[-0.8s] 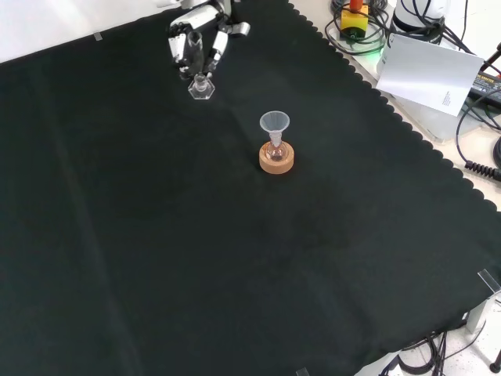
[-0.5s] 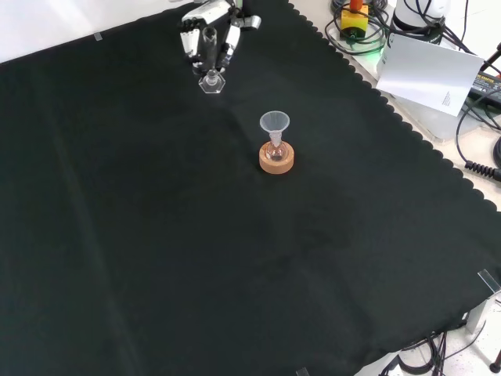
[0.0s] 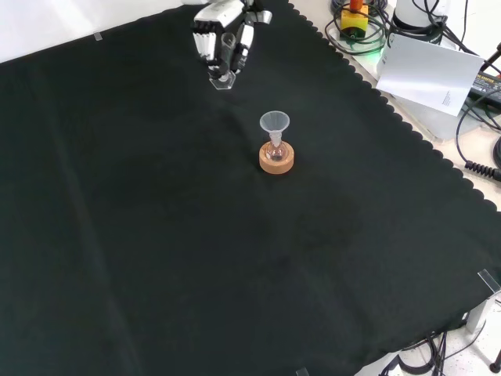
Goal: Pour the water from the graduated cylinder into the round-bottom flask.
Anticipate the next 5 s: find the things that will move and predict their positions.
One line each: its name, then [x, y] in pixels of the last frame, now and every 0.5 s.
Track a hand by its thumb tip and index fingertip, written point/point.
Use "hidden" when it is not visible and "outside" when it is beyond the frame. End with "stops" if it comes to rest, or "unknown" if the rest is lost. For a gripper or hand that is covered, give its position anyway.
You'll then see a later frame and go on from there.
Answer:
clear graduated cylinder: [225, 63] [234, 68] [243, 73] [251, 77] [255, 79] [259, 86] [260, 87] [260, 87] [260, 86] [258, 81] [258, 81]
five-fingered robot hand: [236, 70]/[214, 74] [248, 74]/[227, 81] [260, 79]/[240, 88] [271, 84]/[250, 95] [274, 87]/[253, 99] [277, 93]/[256, 106] [278, 95]/[256, 108] [277, 96]/[256, 108] [276, 95]/[254, 107] [273, 91]/[251, 104] [272, 91]/[251, 103]

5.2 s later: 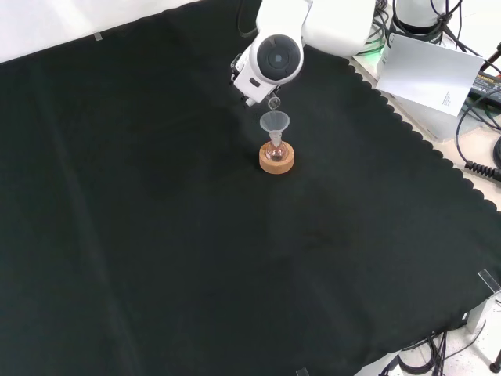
clear graduated cylinder: [258, 81] [258, 82] [258, 83] [258, 83] [258, 81] [257, 81] [258, 80] [257, 80] [258, 83] [254, 80] [249, 76]
five-fingered robot hand: [272, 92]/[251, 103] [272, 92]/[252, 103] [272, 92]/[252, 102] [272, 91]/[252, 101] [272, 89]/[251, 99] [271, 89]/[250, 99] [272, 89]/[251, 99] [271, 89]/[250, 99] [272, 91]/[252, 101] [268, 89]/[248, 99] [265, 85]/[242, 96]

